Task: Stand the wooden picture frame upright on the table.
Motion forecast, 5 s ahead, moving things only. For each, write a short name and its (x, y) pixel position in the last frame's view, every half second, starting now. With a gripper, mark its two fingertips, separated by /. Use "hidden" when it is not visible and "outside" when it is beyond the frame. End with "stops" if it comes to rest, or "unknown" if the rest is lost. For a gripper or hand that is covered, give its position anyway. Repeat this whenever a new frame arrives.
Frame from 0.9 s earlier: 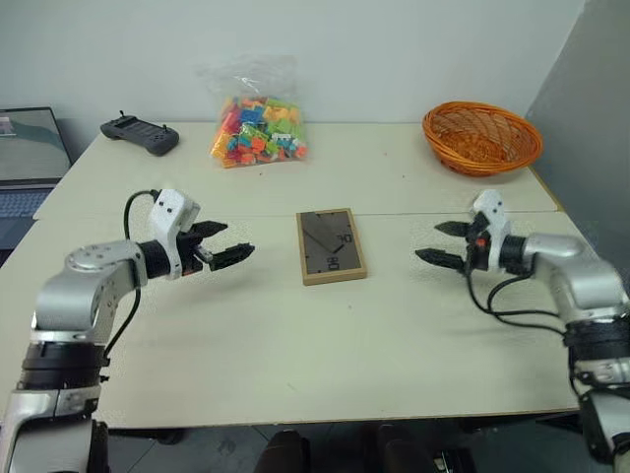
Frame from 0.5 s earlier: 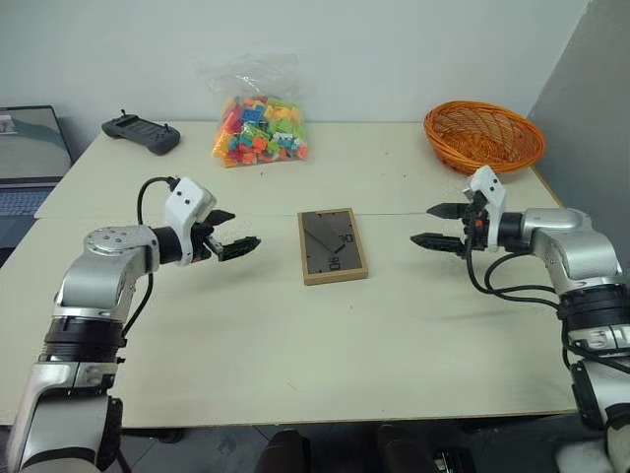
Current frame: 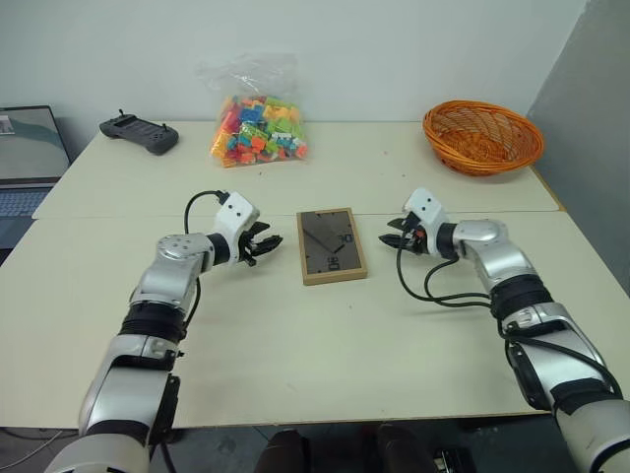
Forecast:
wooden picture frame: (331, 245) (331, 245) (323, 268) (316, 290) (316, 290) (314, 290) (320, 298) (320, 300) (315, 301) (316, 283) (314, 249)
left gripper: (270, 226)/(283, 238) (292, 235)/(297, 239) (269, 264)/(272, 269) (245, 293)/(247, 299) (265, 299)/(261, 303) (289, 299)/(281, 302) (313, 314)/(304, 317) (323, 315)/(313, 319) (324, 317)/(315, 321) (320, 301)/(313, 305) (318, 270)/(311, 275)
right gripper: (387, 224)/(378, 237) (361, 238)/(357, 243) (369, 252)/(365, 257) (377, 266)/(373, 270) (373, 273)/(369, 276) (355, 273)/(351, 276) (346, 268)/(342, 272) (357, 281)/(353, 285) (352, 287)/(348, 290) (362, 268)/(358, 271) (354, 230)/(345, 247)

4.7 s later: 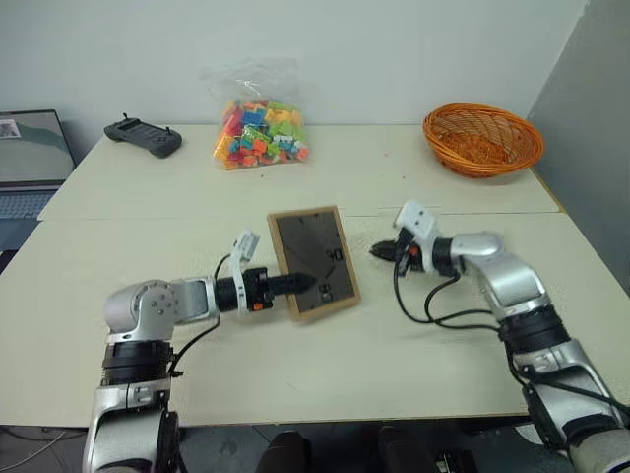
wooden picture frame: (313, 261) (315, 241) (316, 227) (316, 236) (321, 254) (336, 264) (341, 264) (343, 240) (325, 186) (321, 218) (331, 213)
left gripper: (317, 281)/(310, 286) (319, 263)/(312, 268) (320, 250)/(313, 255) (320, 257)/(313, 262) (320, 269)/(313, 274) (330, 280)/(322, 284) (330, 276)/(322, 281) (307, 247)/(308, 255) (265, 237)/(300, 255) (266, 246)/(300, 267) (260, 242)/(292, 264)
right gripper: (373, 246)/(369, 251) (341, 220)/(329, 244) (318, 201)/(302, 241) (344, 207)/(338, 251) (394, 188)/(388, 235) (349, 214)/(356, 243) (351, 225)/(355, 238) (359, 224)/(359, 239) (339, 212)/(327, 226) (342, 244)/(331, 257) (372, 249)/(357, 274)

